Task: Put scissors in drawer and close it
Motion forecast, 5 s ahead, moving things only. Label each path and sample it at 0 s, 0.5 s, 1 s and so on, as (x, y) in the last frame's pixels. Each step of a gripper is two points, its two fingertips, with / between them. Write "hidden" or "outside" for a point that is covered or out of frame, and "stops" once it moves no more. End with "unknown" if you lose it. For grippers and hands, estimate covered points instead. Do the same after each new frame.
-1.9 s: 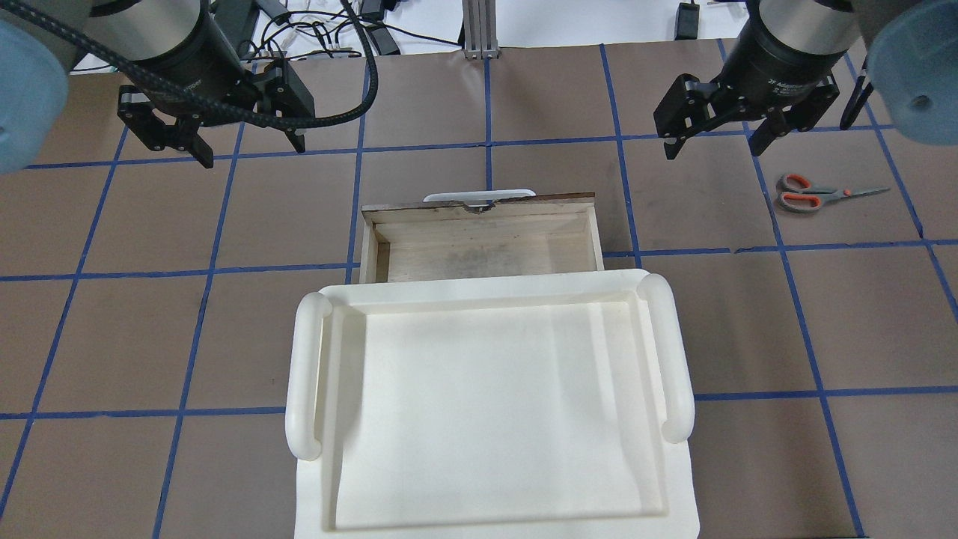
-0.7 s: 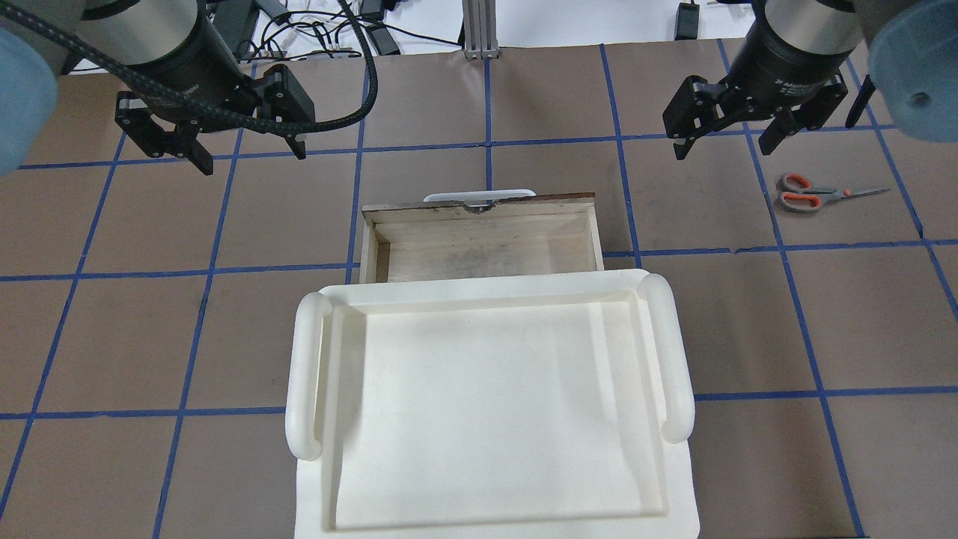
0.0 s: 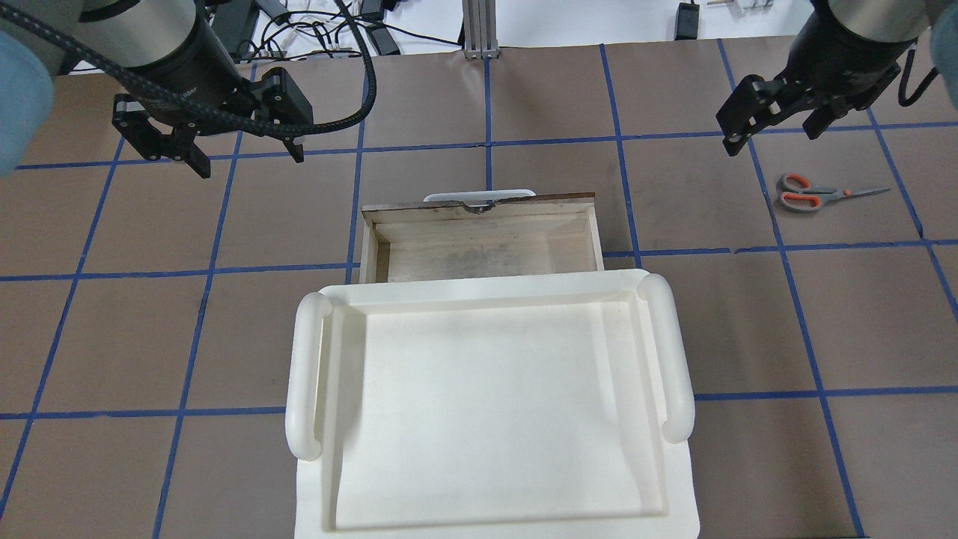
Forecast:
robot's right gripper: (733, 148)/(806, 133) (812, 152)/(866, 119) (842, 161)/(872, 118) (863, 177)/(869, 130) (849, 194)/(840, 148) (846, 200)/(827, 156) (843, 205)/(821, 162) (848, 214)/(826, 173) (845, 217)/(825, 177) (840, 215)/(825, 186) (839, 200)/(831, 185)

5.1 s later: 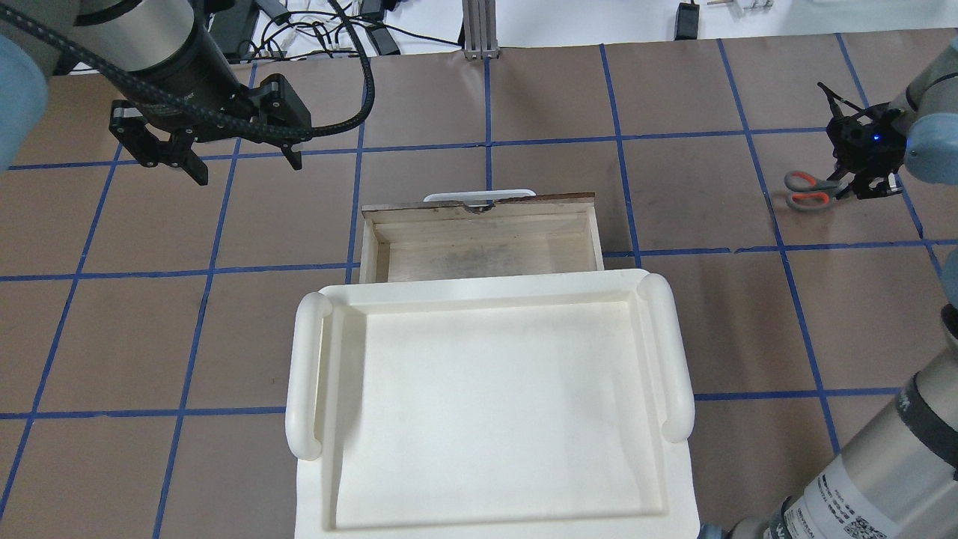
orange and grey scissors: (838, 190) (836, 159) (767, 141) (686, 148) (583, 180) (508, 216) (479, 239) (476, 260) stops
robot's left gripper: (209, 177)/(295, 162) (210, 177)/(296, 162) (210, 177)/(295, 162) (210, 178)/(295, 163) (208, 180)/(294, 165) (203, 184)/(291, 169) (201, 187)/(289, 172) (201, 187)/(289, 172) (201, 188)/(289, 173) (206, 186)/(293, 171) (255, 144)/(331, 128)
robot's right gripper: (841, 196)/(833, 182) (840, 161)/(832, 145) (778, 146)/(771, 129) (683, 162)/(678, 144) (585, 193)/(583, 174) (512, 231)/(511, 212) (482, 252)/(481, 234) (480, 258)/(481, 236) (479, 253)/(494, 198) (522, 197)/(571, 156) (607, 168)/(672, 142)

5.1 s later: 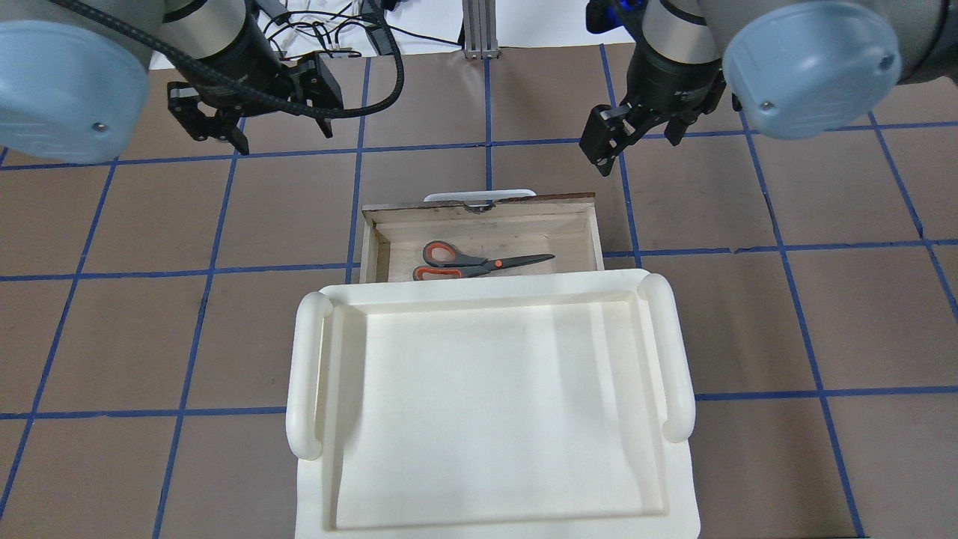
wooden drawer with white handle: (481, 244) (481, 244) (481, 244) (481, 244) (479, 250) (477, 261) (478, 293) (481, 325) hidden hidden hidden
robot's left gripper: (269, 139)/(342, 124) (359, 127)/(422, 119) (422, 140)/(477, 133) (448, 172)/(502, 166) (449, 189)/(504, 184) (441, 209)/(499, 205) (435, 244)/(495, 239) (424, 280)/(486, 275) (422, 291)/(484, 284) (414, 241)/(474, 226) (336, 174)/(408, 157)
robot's right gripper: (614, 167)/(681, 142) (641, 151)/(714, 131) (646, 151)/(725, 140) (650, 151)/(732, 144) (654, 161)/(739, 157) (656, 163)/(741, 163) stops

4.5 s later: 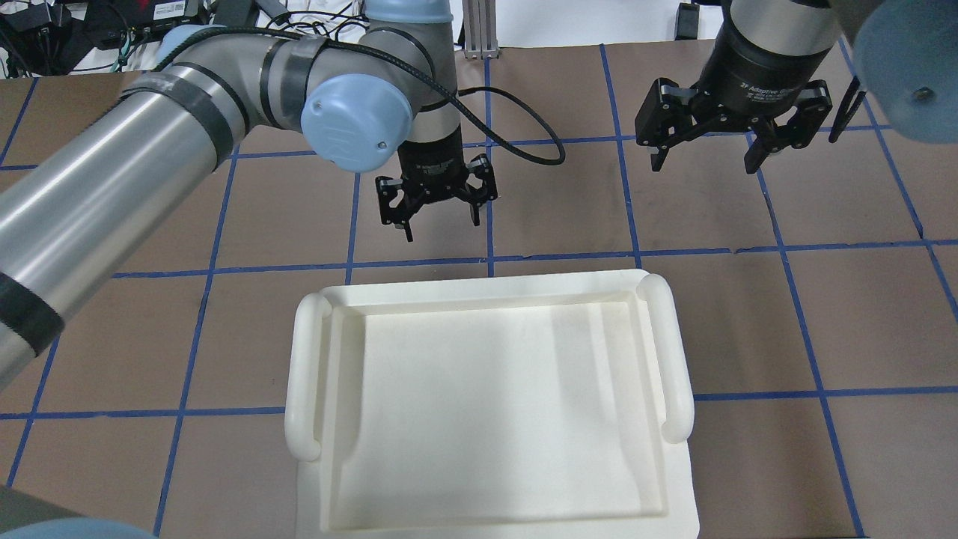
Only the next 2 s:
robot's left gripper: (410, 235)/(471, 220) (330, 172)/(402, 155) (247, 187)/(331, 176) (223, 164)/(305, 150) (227, 160)/(308, 145)

